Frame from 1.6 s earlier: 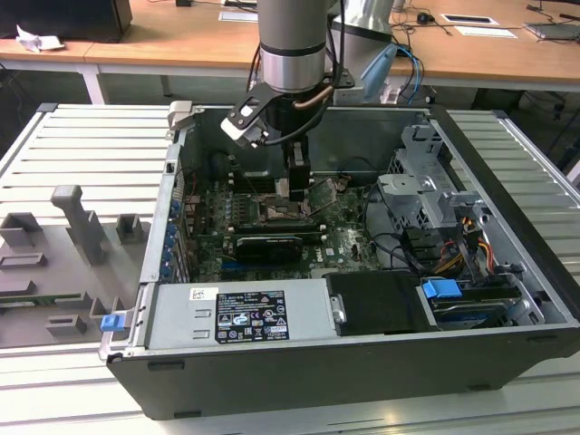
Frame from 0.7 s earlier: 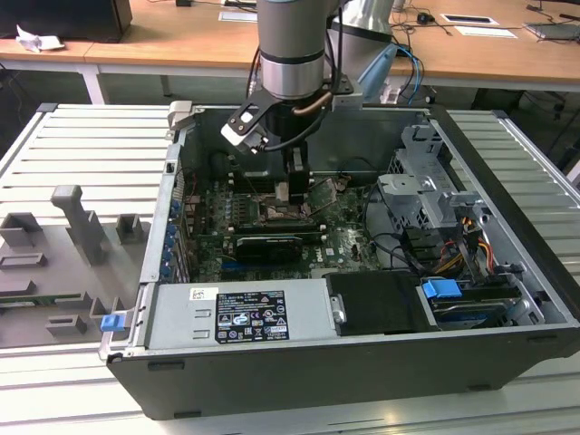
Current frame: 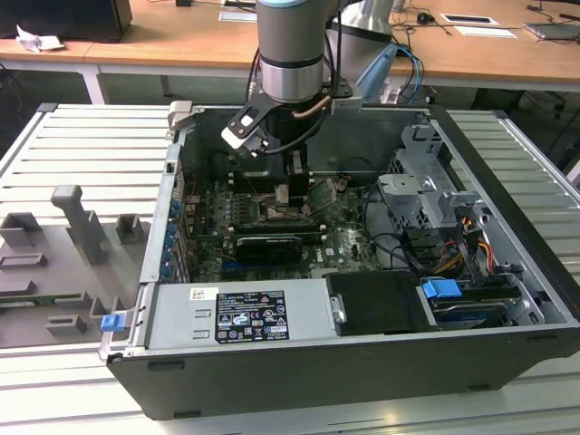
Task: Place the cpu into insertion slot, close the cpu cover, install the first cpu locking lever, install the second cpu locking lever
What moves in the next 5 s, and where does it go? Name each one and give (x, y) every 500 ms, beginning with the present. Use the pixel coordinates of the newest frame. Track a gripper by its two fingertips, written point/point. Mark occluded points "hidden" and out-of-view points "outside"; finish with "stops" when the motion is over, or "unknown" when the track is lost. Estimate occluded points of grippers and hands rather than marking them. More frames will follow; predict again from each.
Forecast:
square silver CPU: (289, 193) (289, 194) (289, 194) (288, 195) (287, 195) (285, 196) (284, 198) (283, 200) (282, 203) stops
gripper: (296, 209)/(293, 190) (296, 208)/(293, 189) (296, 209)/(292, 190) (294, 209)/(290, 191) (293, 210)/(289, 191) (292, 210)/(289, 192) (291, 211)/(288, 193) (288, 215)/(285, 197) (287, 218)/(284, 200) stops

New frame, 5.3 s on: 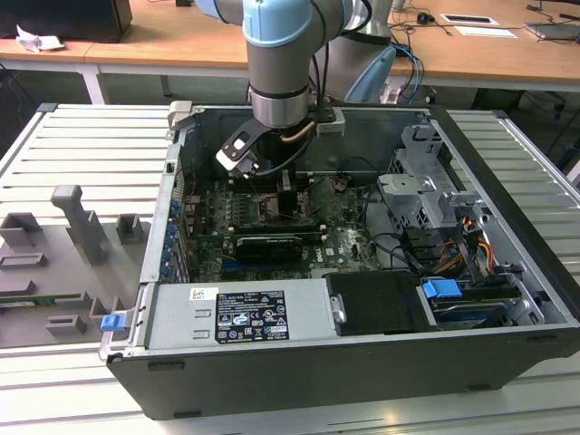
gripper: (287, 222)/(283, 201) (286, 220)/(283, 199) (285, 215)/(283, 203) (284, 208)/(284, 207) (283, 206)/(283, 206) (283, 203)/(283, 203) stops

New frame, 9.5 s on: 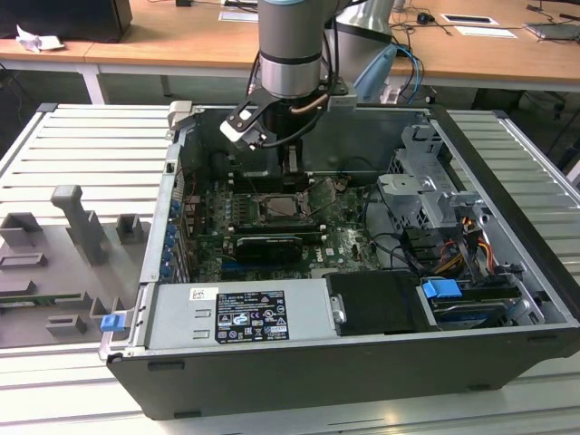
gripper: (289, 196)/(288, 195) (289, 192)/(289, 192) (289, 184)/(289, 184) (292, 181)/(292, 181) (299, 181)/(299, 181) (312, 181)/(312, 180) (321, 180)/(321, 180) (328, 181)/(328, 181) (336, 182)/(336, 181) (341, 182)/(341, 182) (343, 184)/(343, 183)

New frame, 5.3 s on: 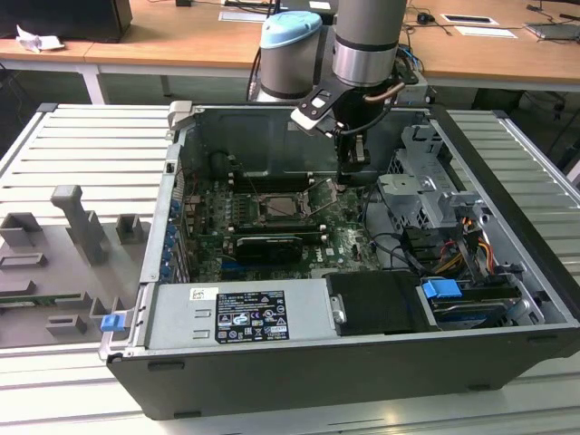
metal CPU cover frame: (320, 197) (319, 196) (319, 196) (319, 196) (318, 196) (315, 195) (312, 194) stops
gripper: (344, 187)/(344, 186) (348, 190)/(348, 190) (346, 194)/(346, 194) (344, 195)/(344, 195) (338, 194)/(338, 194) (331, 194)/(331, 194) (327, 193)/(327, 193) stops

